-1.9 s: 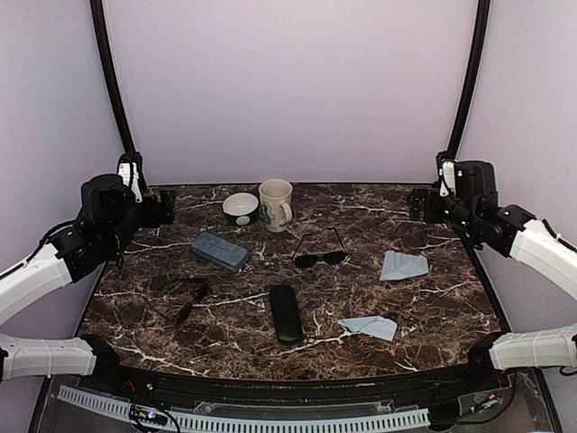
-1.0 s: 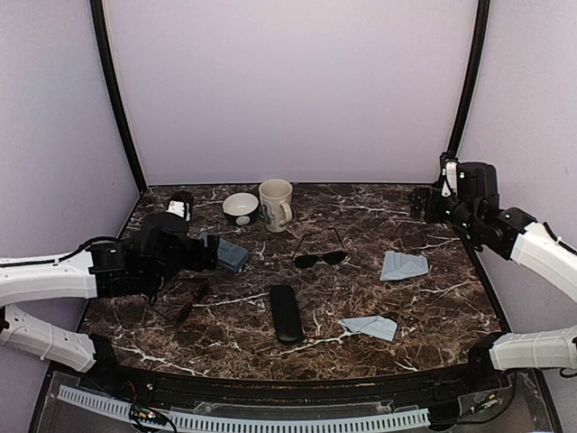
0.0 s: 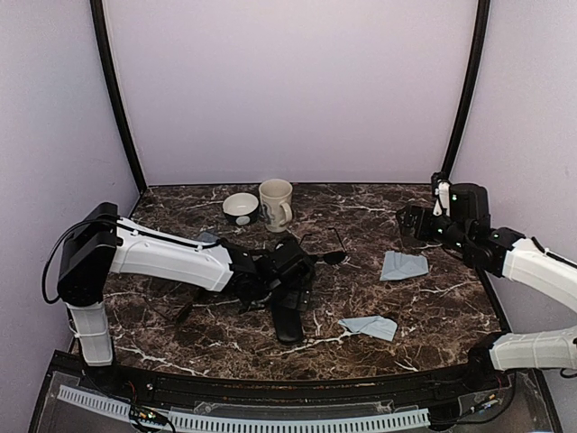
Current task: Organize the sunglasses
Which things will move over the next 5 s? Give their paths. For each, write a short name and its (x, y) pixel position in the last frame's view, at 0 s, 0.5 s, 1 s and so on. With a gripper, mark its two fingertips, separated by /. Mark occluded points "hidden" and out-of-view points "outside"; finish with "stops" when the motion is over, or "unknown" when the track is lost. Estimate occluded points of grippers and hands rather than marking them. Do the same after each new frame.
black glasses case: (286, 313) (286, 314) (284, 314) (283, 314) (283, 314) (283, 314) (283, 314) (283, 314) (294, 297) (305, 279) (311, 270)
robot's left gripper: (268, 286)/(307, 294) (267, 299)/(303, 306) (266, 312)/(298, 323) (264, 313)/(296, 328) (265, 309)/(296, 325) (264, 311)/(294, 326) (269, 310)/(294, 324) (269, 311)/(294, 325) (281, 309)/(299, 323) (295, 262)/(310, 271) (306, 268)/(316, 272)
robot's right gripper: (396, 213)/(429, 218) (396, 218)/(427, 223) (397, 221)/(427, 228) (394, 223)/(424, 230) (390, 227)/(420, 233) (390, 227)/(420, 233) (389, 228)/(419, 234) (389, 229)/(419, 235) (382, 233)/(412, 234) (350, 260)/(361, 250) (333, 257)/(341, 243)

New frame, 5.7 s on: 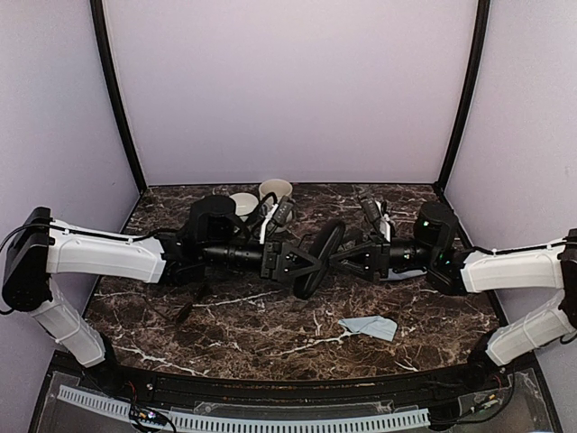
black glasses case: (319, 259) (320, 257) (318, 258) (317, 262) (314, 265) (313, 267) (315, 269) (298, 279) (278, 290) (277, 298) (272, 295)
robot's left gripper: (311, 262)/(319, 265) (313, 261)/(320, 263) (311, 262)/(317, 266) (311, 265)/(315, 270) (303, 268)/(311, 271) (298, 270)/(307, 273) (303, 272)/(313, 278) (285, 278)/(300, 283) (269, 290)/(280, 288) (268, 296)/(277, 290) (261, 295)/(275, 286)
robot's right gripper: (331, 263)/(327, 251) (329, 258)/(325, 250) (327, 256)/(324, 251) (329, 260)/(324, 254) (327, 264)/(325, 262) (326, 267)/(328, 267) (329, 264)/(335, 265) (338, 249)/(346, 251) (343, 261)/(353, 263) stops

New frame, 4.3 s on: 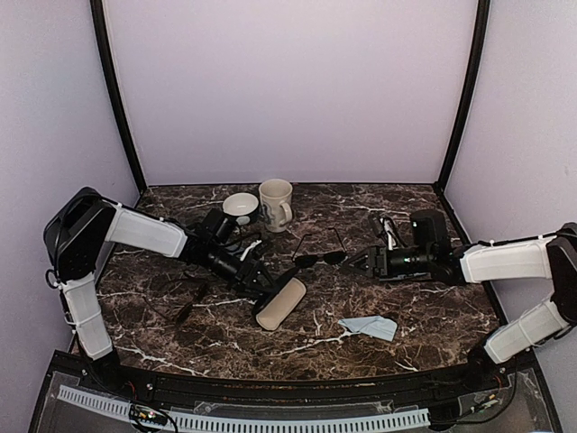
black glasses case: (279, 300) (274, 296) (268, 293) (263, 289) (262, 289) (262, 289) hidden hidden hidden (262, 289) (262, 289)
robot's left gripper: (269, 298)/(278, 292) (263, 295)/(275, 285) (256, 289)/(273, 284) (249, 287)/(268, 290) (245, 275)/(268, 288) (258, 241)/(283, 261) (317, 293)/(334, 320) (338, 307)/(351, 334) (351, 309)/(354, 337) (357, 315)/(357, 338) (357, 322)/(356, 333)
robot's right gripper: (344, 265)/(355, 267) (344, 265)/(355, 266) (344, 265)/(355, 266) (344, 266)/(355, 267) (355, 276)/(373, 274) (374, 299)/(391, 298) (382, 321)/(396, 321) (388, 321)/(389, 321) stops

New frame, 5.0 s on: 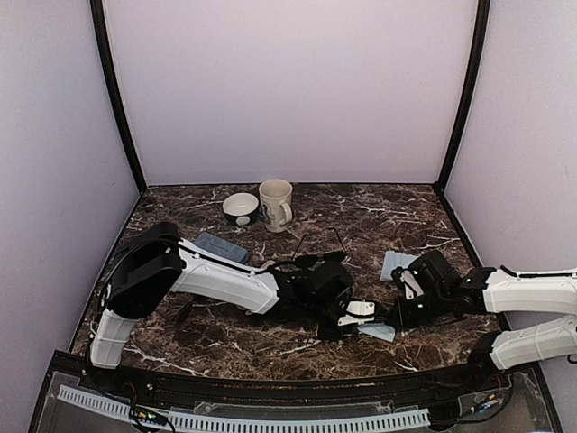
light blue cleaning cloth: (372, 327) (373, 327) (373, 327) (368, 324) (364, 320) (345, 305) (325, 289) (292, 283) (280, 282) (269, 282) (268, 283)
robot's left gripper: (357, 323)/(356, 333) (358, 329)/(358, 335) (358, 329)/(358, 330) (356, 323)/(356, 324) (350, 301)/(351, 302) (333, 288)/(334, 289) (304, 289)/(305, 290) (276, 291)/(277, 292) (259, 283)/(260, 283) (251, 281)/(252, 282) (249, 290)/(251, 291)
robot's right gripper: (386, 321)/(387, 321) (386, 321)/(387, 321) (386, 321)/(387, 321) (386, 320)/(387, 320) (382, 316)/(383, 316) (368, 296)/(369, 296) (338, 274)/(339, 274) (301, 266)/(301, 266) (285, 259)/(285, 259) (277, 263)/(278, 263) (274, 269)/(275, 269)

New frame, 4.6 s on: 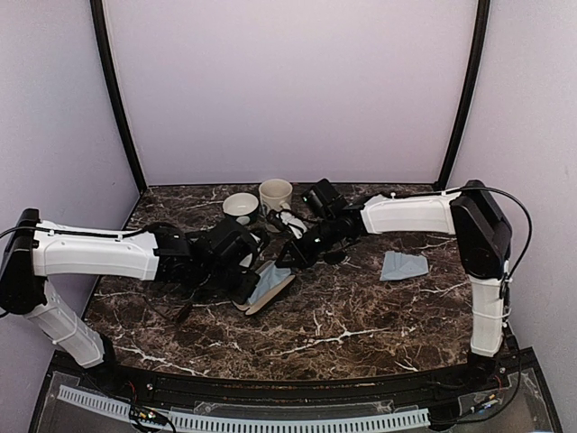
black glasses case: (262, 289) (262, 289) (262, 289) (265, 291) (267, 293) (272, 296) (279, 295) (283, 295) stops
light blue cleaning cloth: (268, 281) (268, 283) (269, 285) (272, 291) (274, 297) (276, 304) (279, 304) stops
robot's left gripper: (250, 282)/(252, 283) (249, 290)/(250, 291) (253, 297)/(255, 298) (259, 304)/(260, 305) (263, 312)/(264, 313) (265, 317)/(271, 322) (266, 319)/(273, 324) (261, 326)/(266, 331) (261, 327)/(267, 333) (267, 308)/(274, 316) (262, 300)/(270, 307)
robot's right gripper: (277, 266)/(277, 265) (274, 269)/(274, 269) (275, 272)/(275, 272) (280, 280)/(281, 279) (286, 288)/(287, 287) (293, 306)/(296, 301) (295, 312)/(298, 304) (299, 320)/(302, 313) (299, 319)/(303, 313) (301, 320)/(304, 317) (303, 315)/(303, 315)

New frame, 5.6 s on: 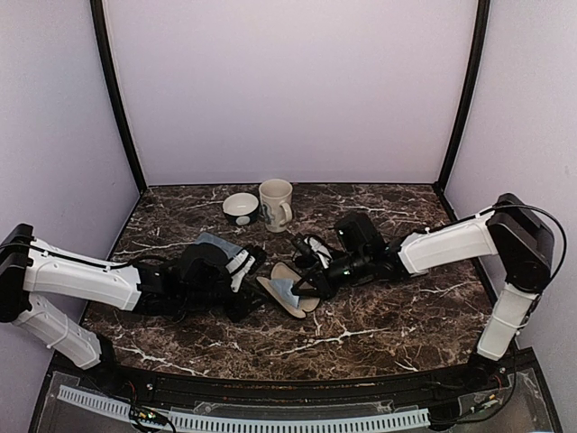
light blue cleaning cloth: (286, 290) (308, 289) (341, 317) (352, 320) (352, 320) (352, 320) (353, 319) (356, 316) stops
robot's left gripper: (258, 291)/(266, 299) (256, 286)/(264, 295) (269, 287)/(278, 295) (286, 296)/(294, 306) (319, 316)/(325, 327) (326, 321)/(331, 333) (326, 322)/(331, 333) (325, 321)/(330, 332) (334, 322)/(337, 331) (326, 319)/(330, 329) (329, 324)/(330, 325)
robot's right gripper: (293, 293)/(293, 292) (311, 282)/(311, 282) (359, 318)/(360, 318) (379, 307)/(396, 307) (377, 328)/(389, 327) (373, 324)/(382, 325) (375, 318)/(380, 318) (377, 305)/(391, 305) (383, 322)/(392, 323) (376, 325)/(383, 326) (378, 327)/(380, 327)

